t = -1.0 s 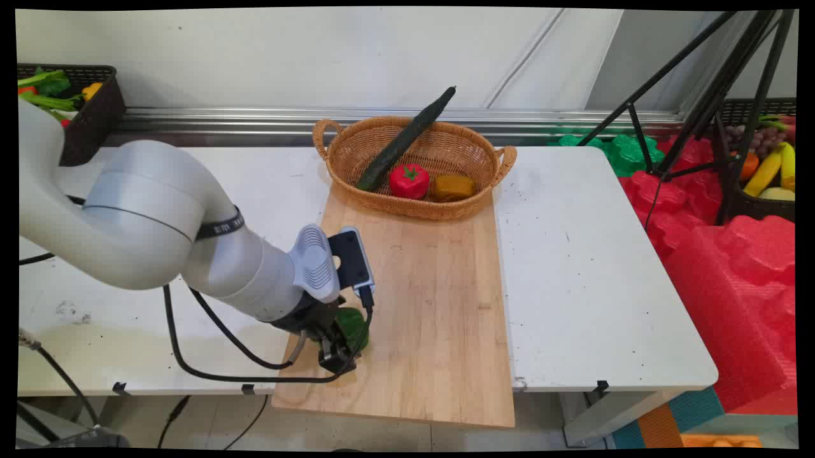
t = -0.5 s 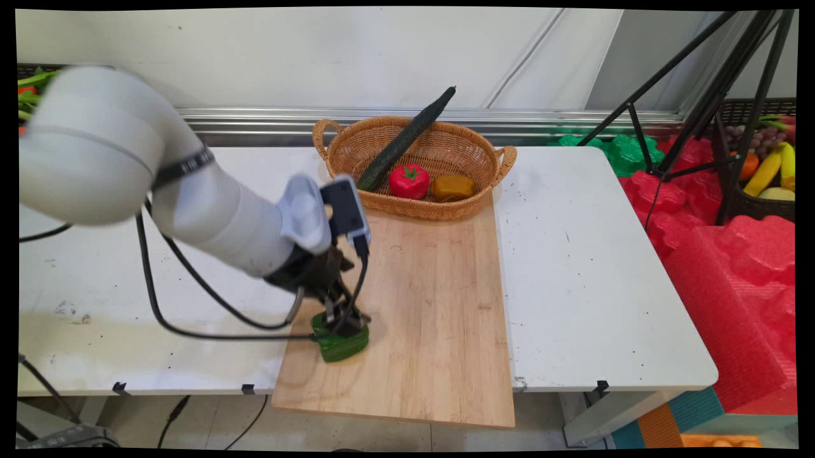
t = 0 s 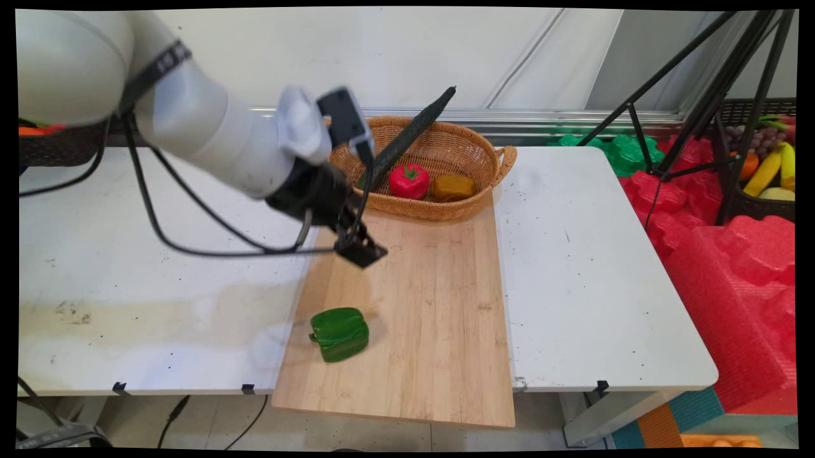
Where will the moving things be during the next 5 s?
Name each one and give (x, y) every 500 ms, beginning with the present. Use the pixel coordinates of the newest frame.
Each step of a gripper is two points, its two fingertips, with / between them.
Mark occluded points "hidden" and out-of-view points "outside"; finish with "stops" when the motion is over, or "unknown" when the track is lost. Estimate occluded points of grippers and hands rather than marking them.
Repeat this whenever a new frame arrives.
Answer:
long dark green cucumber: (404, 140) (404, 140) (404, 140) (404, 140) (404, 140) (405, 139) (409, 110) (407, 106) (386, 151) (364, 209) (373, 232)
black robot gripper: (364, 265)/(381, 251) (382, 176)/(393, 166) (397, 141)/(388, 132) (410, 142)/(397, 130) (418, 151)/(400, 134) (414, 149)/(401, 135) (417, 122)/(404, 108) (414, 121)/(404, 106) (385, 168)/(381, 149) (363, 229)/(360, 209) (372, 250)/(369, 229)

